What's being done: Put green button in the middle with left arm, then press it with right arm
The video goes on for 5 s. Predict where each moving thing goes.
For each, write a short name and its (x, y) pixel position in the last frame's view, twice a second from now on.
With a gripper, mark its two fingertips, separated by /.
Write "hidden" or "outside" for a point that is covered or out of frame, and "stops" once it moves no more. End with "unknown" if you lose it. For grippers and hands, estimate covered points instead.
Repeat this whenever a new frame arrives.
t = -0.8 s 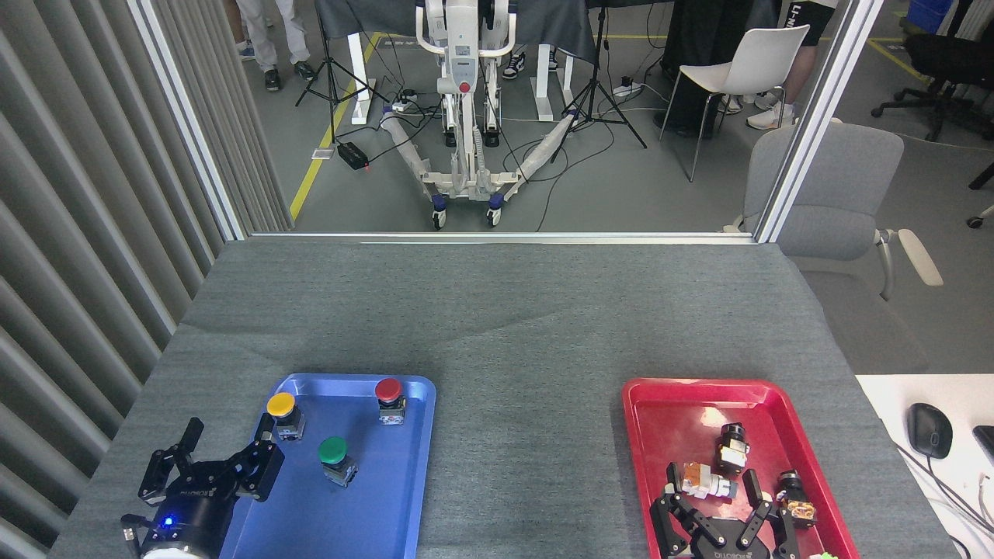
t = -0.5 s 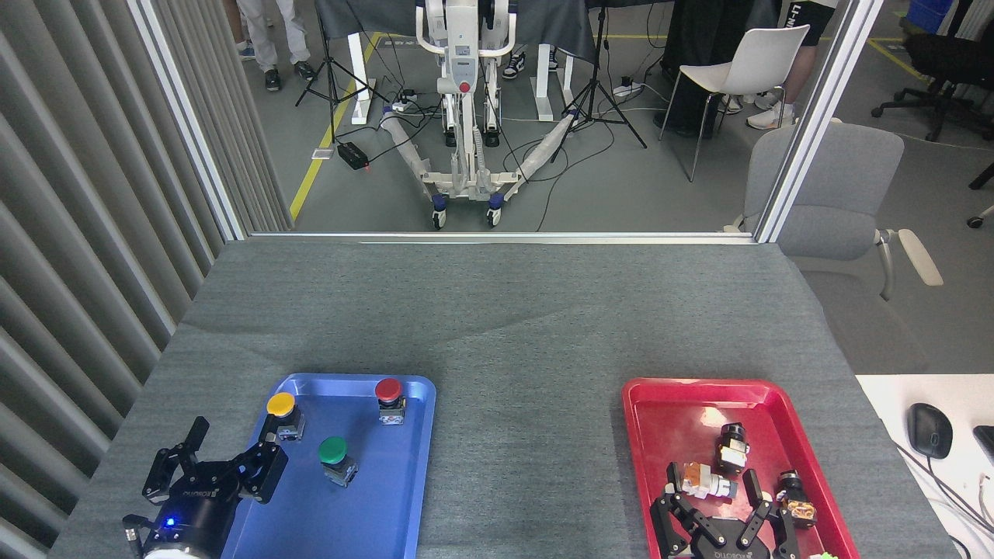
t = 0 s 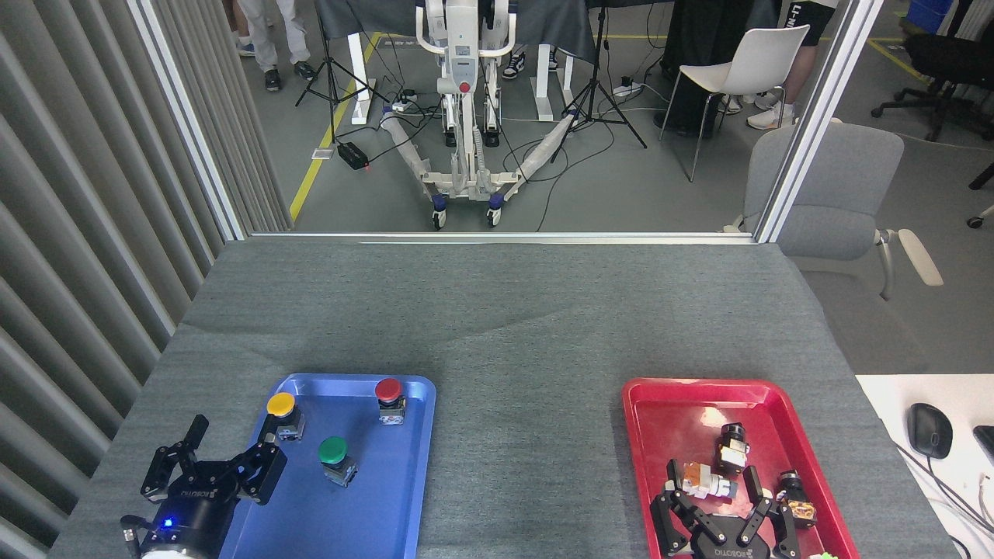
green push button: (337, 461) (337, 461) (337, 461) (337, 461) (335, 460) (362, 441) (502, 442) (525, 457) stops
robot's left gripper: (204, 411)/(268, 410) (203, 414)/(267, 413) (262, 428)/(323, 446) (307, 460)/(361, 483) (324, 448)/(350, 457) (369, 429)/(369, 429) (522, 429)/(523, 430) (501, 441)/(544, 473) (487, 411)/(539, 446) (305, 412)/(368, 419) (259, 409)/(325, 411)
robot's right gripper: (744, 466)/(673, 461) (745, 465)/(674, 460) (745, 465)/(674, 460) (744, 465)/(673, 460) (745, 465)/(673, 460) (745, 465)/(673, 460) (745, 465)/(673, 460) (744, 465)/(673, 460) (742, 465)/(671, 460) (739, 465)/(668, 461) (710, 460)/(673, 458)

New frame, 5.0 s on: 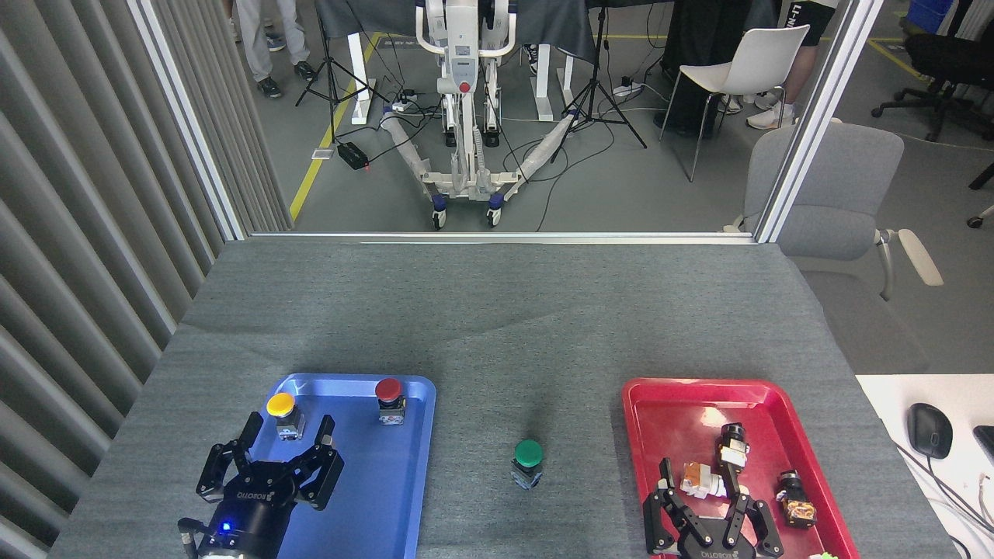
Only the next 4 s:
robot's right gripper: (715, 460)/(671, 458) (652, 456)/(652, 456) (601, 442)/(601, 442) (542, 436)/(542, 436) (524, 445)/(523, 446) (531, 442)/(527, 442) (601, 430)/(553, 438) (747, 460)/(676, 460) (765, 461)/(693, 461)

